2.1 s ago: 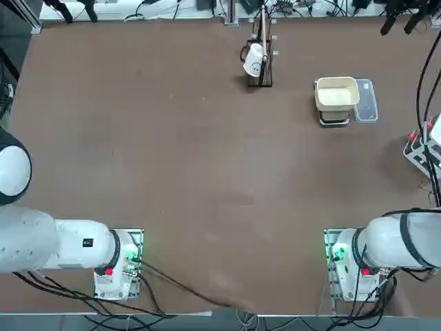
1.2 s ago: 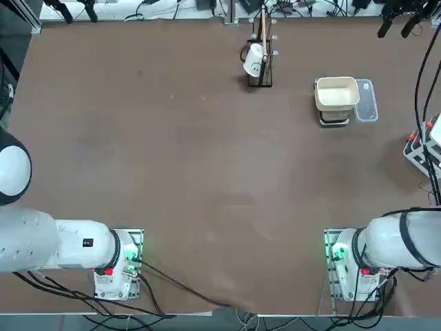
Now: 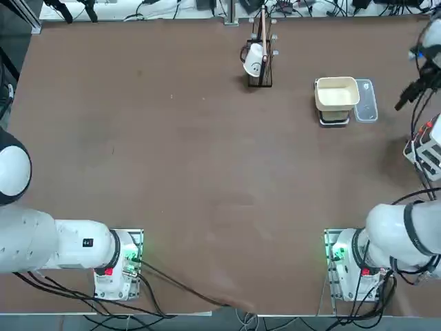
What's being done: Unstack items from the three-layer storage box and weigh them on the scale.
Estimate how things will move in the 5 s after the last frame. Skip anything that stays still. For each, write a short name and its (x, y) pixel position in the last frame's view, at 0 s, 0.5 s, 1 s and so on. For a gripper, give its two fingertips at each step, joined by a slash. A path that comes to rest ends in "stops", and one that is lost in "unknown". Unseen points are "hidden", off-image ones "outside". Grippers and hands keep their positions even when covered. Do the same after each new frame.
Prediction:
upper clear drawer with red tab: (438, 134) (438, 134) (438, 134) (438, 134) (438, 134) (438, 134) (438, 134) (437, 133) (434, 130) (426, 123) (420, 117)
right gripper: (397, 108)/(404, 105) (420, 124)/(425, 124) (418, 128)/(423, 129) (420, 132)/(424, 134) (420, 132)/(423, 134) (420, 132)/(423, 134) (420, 132)/(423, 133) (419, 130)/(422, 132) (416, 126)/(419, 128) (407, 118)/(410, 119) (399, 112)/(402, 113)

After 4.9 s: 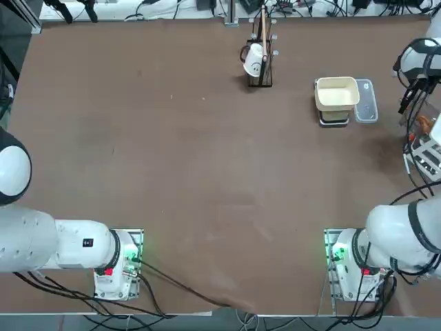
brown ginger piece: (424, 123) (423, 122) (421, 121) (421, 121) (421, 121) (421, 121) (421, 120) (414, 99) (387, 88) (351, 91) (331, 94)
right gripper: (400, 112)/(403, 113) (403, 109)/(406, 110) (413, 103)/(416, 104) (419, 116)/(425, 118) (417, 122)/(425, 125) (414, 123)/(422, 126) (415, 119)/(420, 122) (403, 98)/(409, 98) (378, 85)/(385, 83) (346, 86)/(355, 85) (337, 86)/(349, 86)

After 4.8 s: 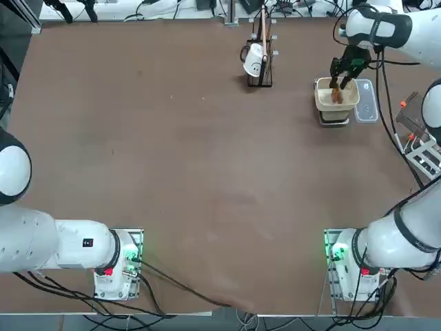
upper clear drawer with red tab: (418, 114) (418, 114) (418, 114) (421, 118) (424, 121) (430, 126) (435, 132) (438, 134) stops
brown ginger piece: (336, 94) (325, 94) stops
right gripper: (332, 88)/(342, 88) (341, 83)/(356, 85) (383, 97)/(388, 94) (393, 108)/(397, 106) (403, 118)/(407, 118) (410, 125)/(414, 125) (417, 130)/(420, 130) (415, 129)/(418, 128) (404, 123)/(409, 121) (407, 131)/(412, 130) (411, 135)/(416, 135)

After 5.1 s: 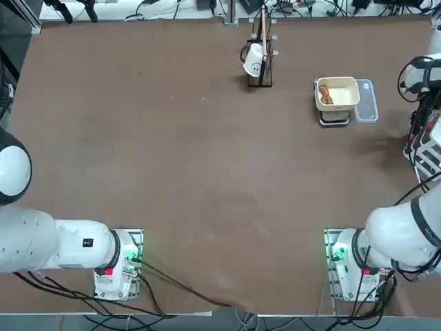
middle clear drawer with red tab: (432, 140) (432, 140) (432, 140) (432, 140) (428, 136) (419, 128) (413, 123) stops
right gripper: (411, 135)/(416, 136) (412, 136)/(416, 136) (413, 135)/(416, 136) (413, 135)/(416, 136) (410, 130)/(412, 131) (401, 122)/(404, 122) (396, 117)/(400, 117) (395, 115)/(398, 115) (402, 117)/(406, 117) (409, 119)/(414, 118) (411, 123)/(418, 121)

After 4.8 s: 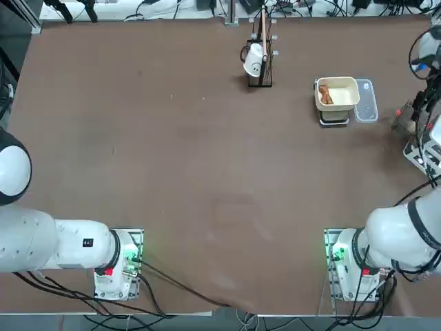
white garlic bulb: (413, 126) (413, 126) (413, 126) (413, 126) (412, 121) (405, 105) (376, 88) (351, 89) (345, 93) stops
right gripper: (413, 120)/(418, 119) (410, 125)/(418, 124) (407, 131)/(418, 130) (406, 131)/(417, 129) (406, 126)/(417, 122) (399, 109)/(410, 105) (369, 90)/(383, 88) (344, 88)/(357, 89) (338, 89)/(354, 89) (345, 94)/(359, 95) (363, 105)/(373, 105)

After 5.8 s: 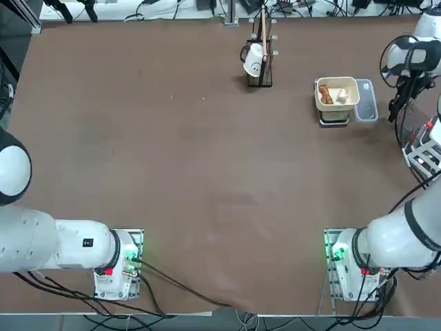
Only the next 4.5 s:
middle clear drawer with red tab: (414, 124) (421, 130) (428, 137) (432, 140) stops
right gripper: (390, 121)/(393, 120) (398, 128)/(401, 128) (406, 136)/(409, 135) (408, 135)/(412, 134) (404, 126)/(408, 124) (402, 126)/(406, 124) (402, 134)/(407, 133) (404, 137)/(409, 136) (405, 139)/(410, 139) (406, 141)/(411, 141)

